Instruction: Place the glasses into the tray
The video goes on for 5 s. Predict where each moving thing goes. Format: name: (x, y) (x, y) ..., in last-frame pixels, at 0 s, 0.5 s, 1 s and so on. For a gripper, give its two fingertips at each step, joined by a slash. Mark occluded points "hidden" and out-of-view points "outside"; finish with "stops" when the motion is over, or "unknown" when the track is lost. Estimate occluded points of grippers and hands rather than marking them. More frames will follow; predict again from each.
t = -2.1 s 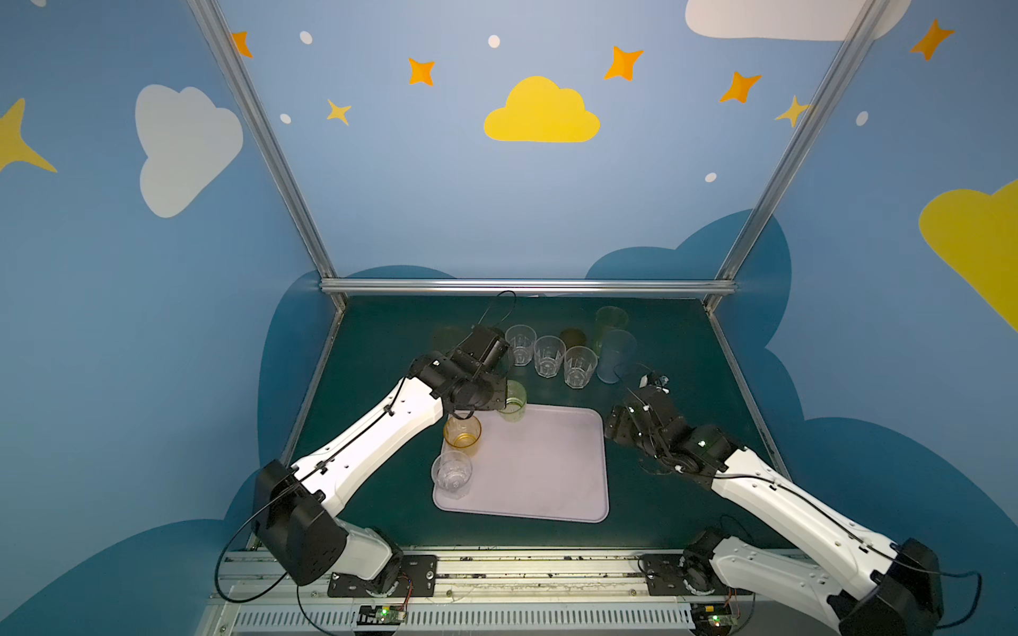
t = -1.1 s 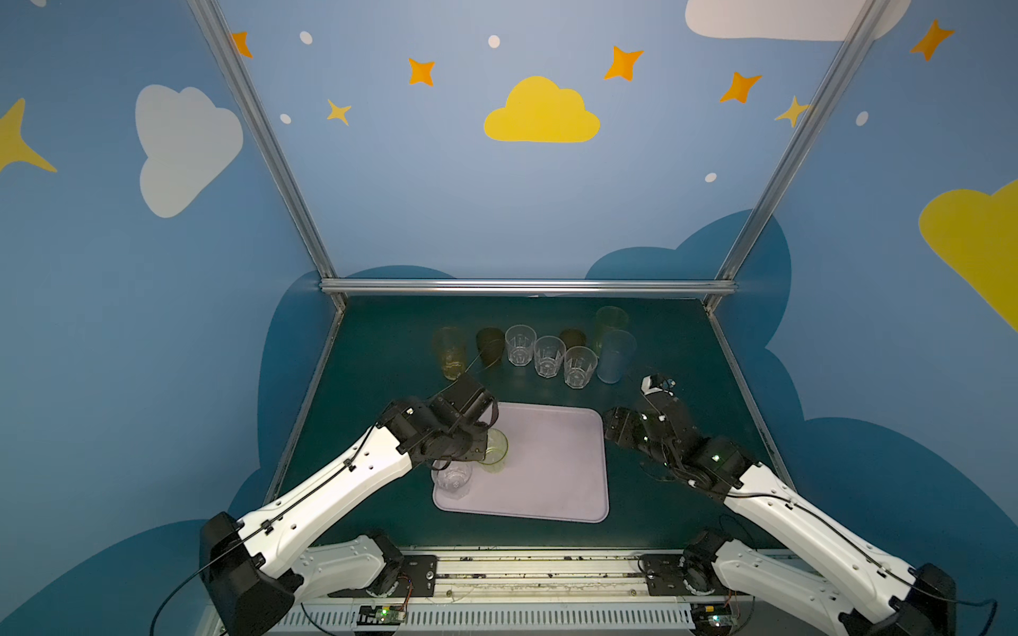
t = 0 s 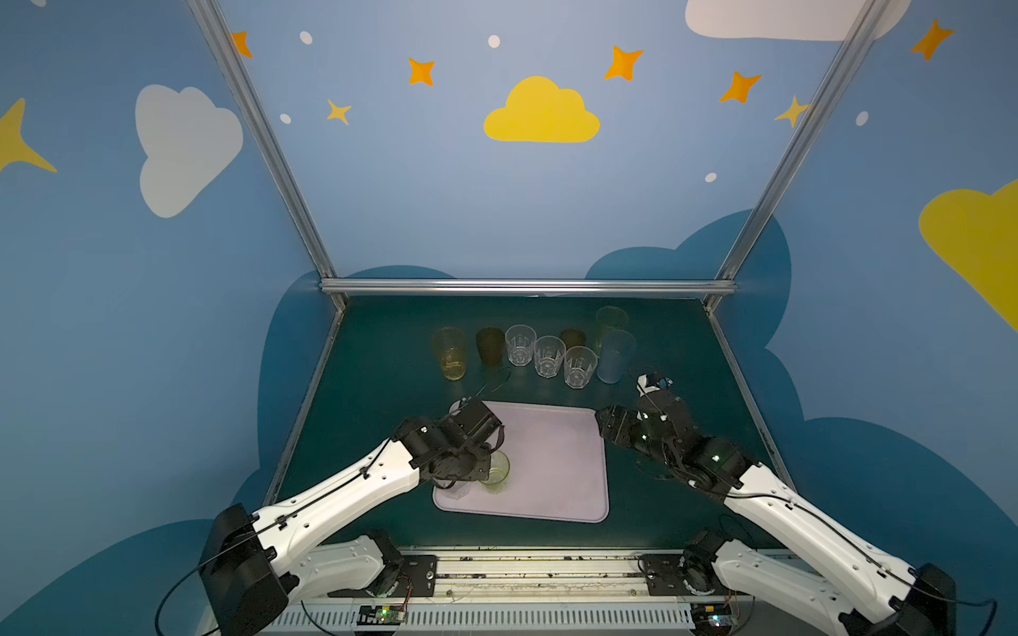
robot's left gripper: (475, 466)/(476, 466) (475, 468)/(476, 468) (477, 470)/(478, 470) (475, 471)/(484, 472) (478, 465)/(491, 466) (472, 451)/(507, 455) (474, 430)/(516, 433) (466, 430)/(507, 433) (457, 429)/(498, 430) stops
robot's right gripper: (597, 413)/(629, 424) (596, 414)/(627, 425) (596, 414)/(627, 424) (596, 413)/(627, 424) (597, 412)/(627, 424) (595, 413)/(625, 424) (575, 396)/(607, 406) (551, 363)/(584, 366) (554, 378)/(586, 380) (552, 369)/(577, 369) (553, 361)/(570, 359)

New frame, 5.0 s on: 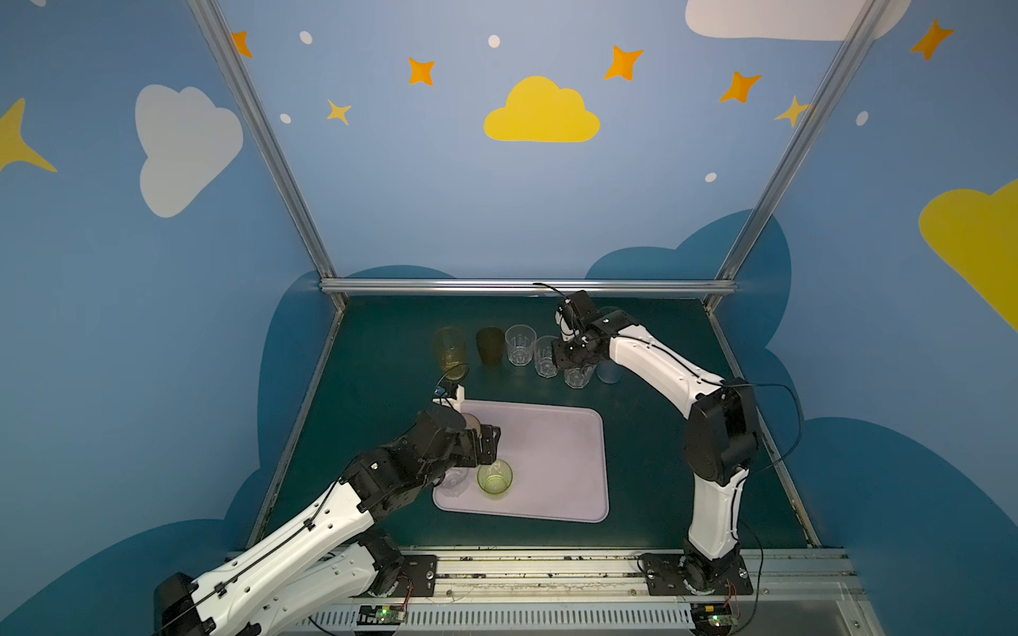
clear faceted glass: (581, 367) (581, 367) (581, 367) (581, 369) (580, 372) (578, 373) (575, 372) (557, 390) (541, 409) (527, 424) (514, 428)
robot's left gripper: (457, 431)/(498, 432) (458, 433)/(499, 433) (459, 434)/(500, 434) (459, 434)/(500, 434) (459, 434)/(500, 435) (459, 434)/(500, 434) (455, 436)/(496, 436) (444, 440)/(485, 438) (436, 449)/(476, 446) stops
robot's right gripper: (553, 361)/(570, 359) (559, 362)/(570, 360) (563, 361)/(571, 359) (564, 365)/(569, 365) (566, 365)/(567, 365) (566, 363)/(567, 363) (565, 362)/(566, 361) (542, 382)/(543, 382) (530, 403)/(531, 402) (517, 420)/(518, 420) (503, 430)/(504, 430)

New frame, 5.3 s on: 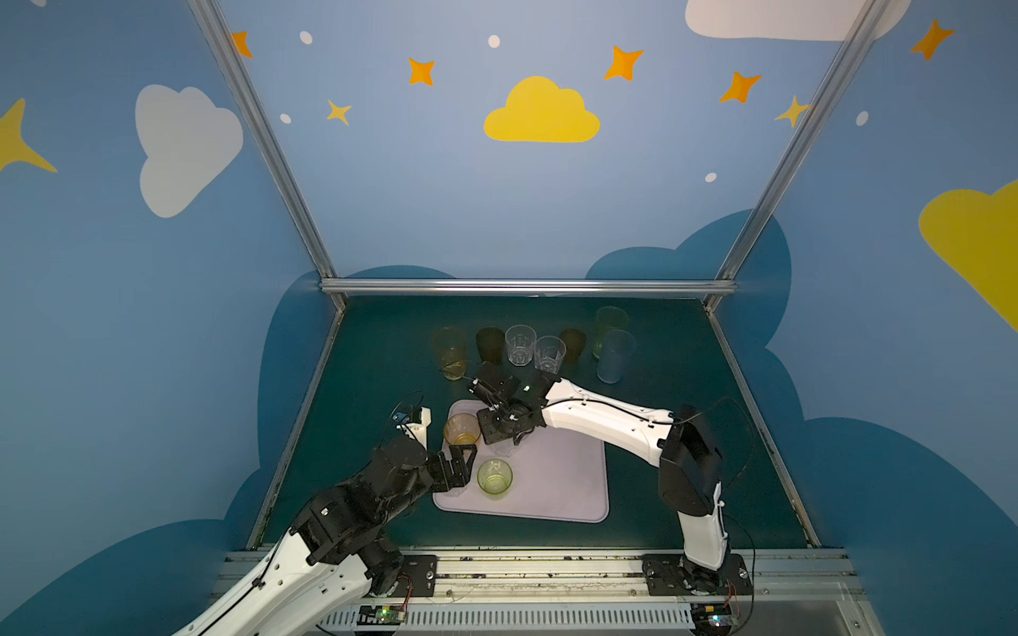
robot's left gripper: (436, 453)/(475, 450) (437, 452)/(476, 449) (437, 452)/(477, 449) (437, 452)/(476, 449) (436, 451)/(475, 448) (451, 445)/(491, 442) (468, 428)/(509, 426) (484, 407)/(525, 403) (492, 387)/(531, 380) (515, 365)/(552, 360) (527, 364)/(550, 360)
robot's right gripper: (493, 432)/(494, 431) (488, 438)/(489, 437) (487, 440)/(488, 440) (481, 442)/(493, 438) (488, 426)/(517, 418) (519, 428)/(553, 421) (559, 432)/(594, 430) (575, 432)/(607, 428) (597, 430)/(628, 427) (592, 437)/(621, 436) (600, 435)/(630, 438)

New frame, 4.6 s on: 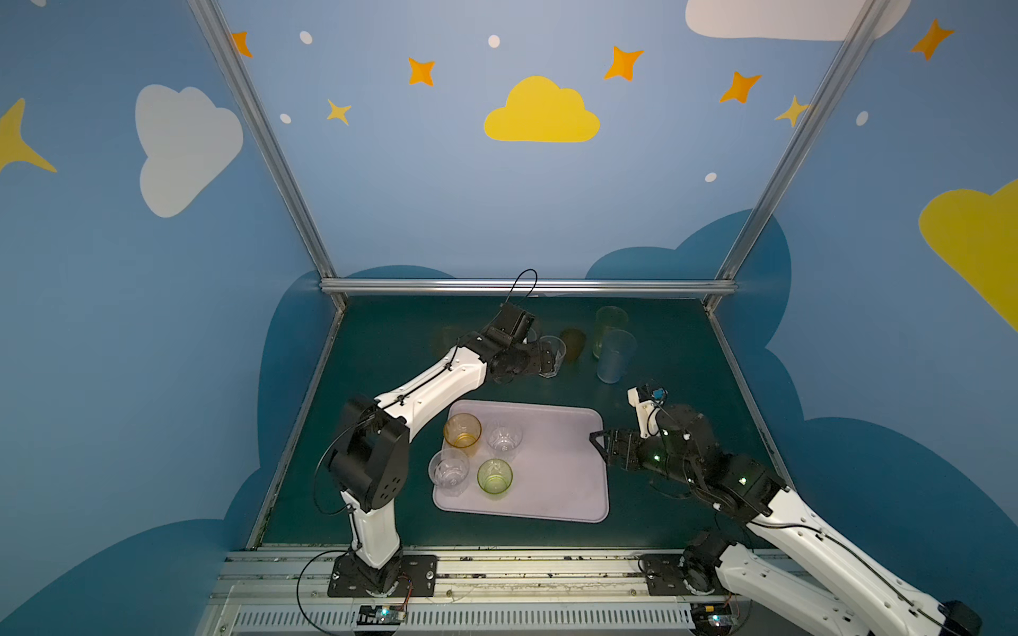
robot's left gripper: (518, 364)/(553, 360) (527, 364)/(549, 360) (525, 358)/(543, 353) (526, 360)/(544, 356) (528, 358)/(545, 353) (529, 356)/(544, 352) (530, 359)/(540, 357) (534, 360)/(536, 359) (534, 362)/(535, 362) (530, 366)/(531, 366) (529, 370)/(531, 370)
robot's right gripper: (591, 437)/(620, 436) (602, 436)/(631, 439) (606, 442)/(635, 445) (605, 450)/(634, 453) (605, 449)/(634, 453) (606, 450)/(635, 453) (608, 448)/(638, 452) (613, 447)/(642, 453) (611, 449)/(640, 455) (605, 451)/(634, 456) (599, 445)/(628, 450)

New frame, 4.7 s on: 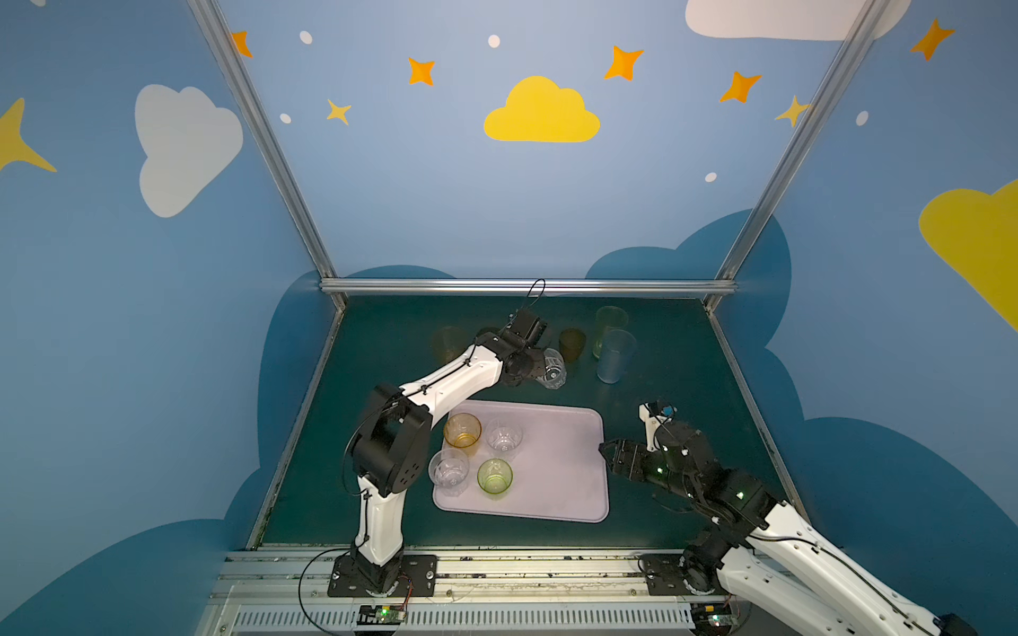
clear faceted glass: (550, 369) (543, 378) (534, 393) (526, 412) (523, 429) (526, 441) (531, 449) (534, 458) (534, 467) (533, 476) (533, 479)
robot's left gripper: (531, 368)/(532, 368) (525, 372)/(526, 372) (511, 388)/(513, 388) (508, 411)/(509, 411) (502, 427)/(504, 427) (507, 429)/(509, 429) (513, 441)/(515, 441) (516, 450)/(518, 451) (515, 466)/(516, 467) stops

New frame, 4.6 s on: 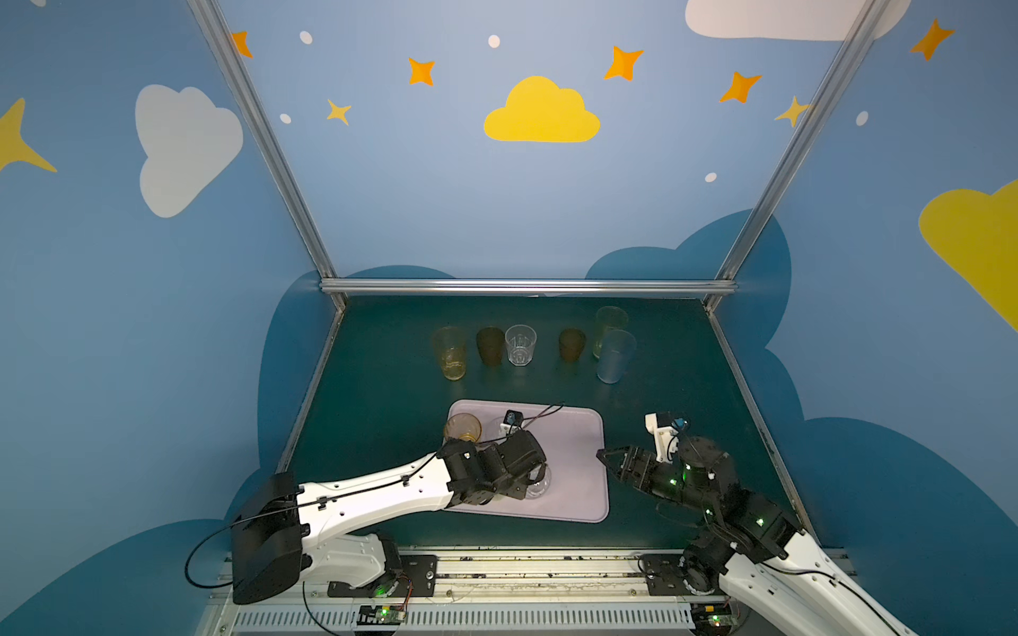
robot's left gripper: (514, 471)/(515, 471) (514, 474)/(515, 474) (514, 471)/(518, 472) (507, 466)/(526, 472) (486, 441)/(530, 453) (452, 432)/(496, 435) (447, 439)/(488, 439) (445, 443)/(485, 442) stops
robot's right gripper: (598, 454)/(618, 464) (597, 454)/(617, 464) (597, 456)/(618, 466) (598, 456)/(618, 467) (598, 456)/(618, 467) (584, 438)/(609, 450) (548, 383)/(575, 393) (536, 361)/(563, 370) (535, 350)/(548, 356) (529, 343)/(539, 347) (530, 340)/(538, 343)

